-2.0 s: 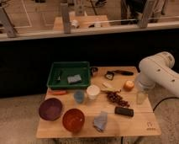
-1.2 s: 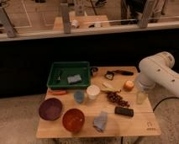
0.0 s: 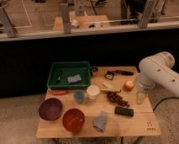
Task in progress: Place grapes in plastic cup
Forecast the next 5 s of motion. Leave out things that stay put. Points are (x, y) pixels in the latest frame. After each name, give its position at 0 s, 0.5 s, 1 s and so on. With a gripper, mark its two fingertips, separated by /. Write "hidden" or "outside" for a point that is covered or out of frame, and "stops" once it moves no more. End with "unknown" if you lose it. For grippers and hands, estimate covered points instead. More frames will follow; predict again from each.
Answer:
bunch of dark red grapes: (117, 99) (117, 99) (117, 99) (117, 99) (117, 99) (117, 99) (117, 99) (117, 100) (114, 97) (111, 89) (97, 82)
robot's right gripper: (138, 103)/(133, 83) (131, 102)/(129, 82) (122, 102)/(120, 84) (119, 105)/(117, 87) (116, 107)/(115, 90) (113, 107)/(112, 91) (111, 106)/(110, 90) (110, 102)/(110, 95) (111, 95)/(111, 94) (112, 86)/(112, 85) (98, 78)/(98, 77)

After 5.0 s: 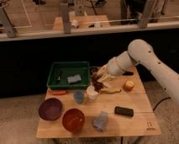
bunch of dark red grapes: (97, 82) (82, 81) (79, 82) (76, 83) (74, 84) (75, 87) (76, 90) (78, 92) (78, 93) stops
robot's right gripper: (98, 78)/(98, 77) (83, 77)/(83, 76) (83, 77)/(83, 76) (76, 77)/(75, 76) (75, 79)/(74, 78) (75, 82)/(74, 81) (76, 85)/(75, 84) (77, 87)/(76, 86) (77, 88)/(76, 87) (77, 89)/(76, 88) (77, 89)/(77, 88)

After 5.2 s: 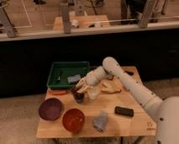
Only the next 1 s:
robot's right gripper: (77, 90)/(76, 88) (79, 95)/(75, 83) (82, 97)/(76, 80)

